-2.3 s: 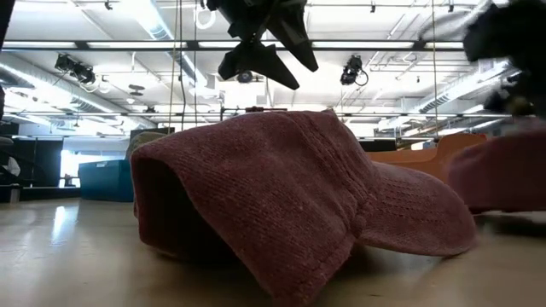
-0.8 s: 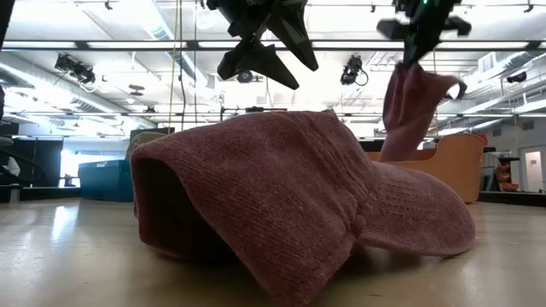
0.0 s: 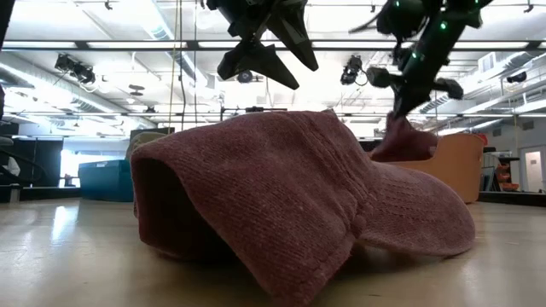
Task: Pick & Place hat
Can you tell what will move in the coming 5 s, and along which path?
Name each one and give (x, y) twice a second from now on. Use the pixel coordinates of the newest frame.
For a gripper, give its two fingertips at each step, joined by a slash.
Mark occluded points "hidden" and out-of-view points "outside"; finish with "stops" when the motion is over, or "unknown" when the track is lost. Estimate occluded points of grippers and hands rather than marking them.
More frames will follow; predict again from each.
maroon baseball cap: (405, 147) (411, 161) (413, 165) stops
maroon baseball cap: (292, 198) (292, 198) (292, 198) (292, 198) (285, 200) (277, 187) (347, 101) (365, 91) (365, 91) (366, 91) (369, 96)
robot's left gripper: (298, 88)/(315, 70) (298, 88)/(315, 70) (299, 82)/(315, 59) (258, 77)/(250, 48) (286, 149)/(271, 123) (273, 189)/(261, 180) (297, 125)/(299, 123) (323, 106)/(325, 105) (330, 99)/(331, 97) (324, 102)/(325, 101) (325, 100)/(327, 98)
robot's right gripper: (394, 117)/(395, 117) (416, 155)/(418, 155) (403, 127)/(414, 128) (370, 71)/(377, 81) (360, 42)/(364, 59) (360, 36)/(364, 54) (358, 12)/(359, 34) (341, 50)/(339, 61) (347, 97)/(343, 95) (344, 79)/(340, 78) (357, 92)/(354, 93)

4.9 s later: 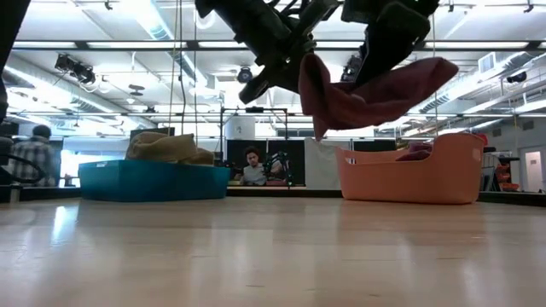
maroon baseball cap: (369, 96) (371, 99) (377, 99) (390, 100) (417, 90) (424, 95) (420, 133) (423, 150) stops
robot's left gripper: (326, 99)/(327, 98) (329, 93)/(330, 92) (333, 88)/(337, 84) (326, 94)/(345, 76) (316, 106)/(336, 88) (313, 109)/(333, 92) stops
robot's right gripper: (355, 92)/(353, 94) (375, 99)/(372, 100) (375, 101)/(375, 101) (387, 106)/(387, 106) (402, 62)/(402, 62) (402, 83)/(402, 83) (401, 131)/(401, 131) (419, 155)/(416, 154) (421, 138)/(408, 133) (393, 95)/(392, 95) (431, 140)/(431, 140)

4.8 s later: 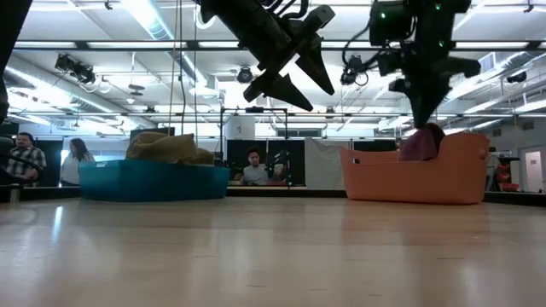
robot's left gripper: (313, 109)/(332, 93) (312, 109)/(332, 93) (313, 91)/(332, 72) (265, 23)/outside outside (238, 21)/outside (226, 52)/(225, 26) (193, 64)/(190, 40) (180, 83)/(176, 62) (172, 105)/(169, 87) (164, 103)/(161, 85)
robot's right gripper: (418, 126)/(418, 126) (439, 142)/(439, 142) (442, 133)/(440, 133) (401, 10)/(401, 12) outside outside outside (459, 1)/(458, 1) (451, 21)/(451, 21) (452, 27)/(452, 27) (467, 6)/(467, 7)

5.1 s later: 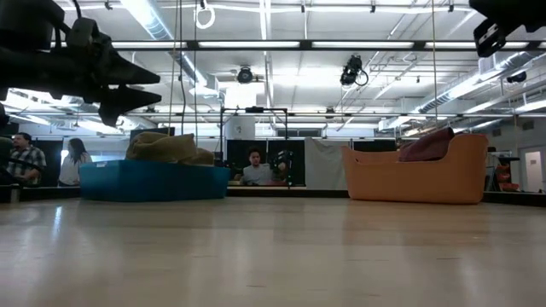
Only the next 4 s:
robot's right gripper: (470, 5)/(469, 5) (454, 9)/(454, 9) (435, 46)/(435, 46) (425, 75)/(424, 77) stops

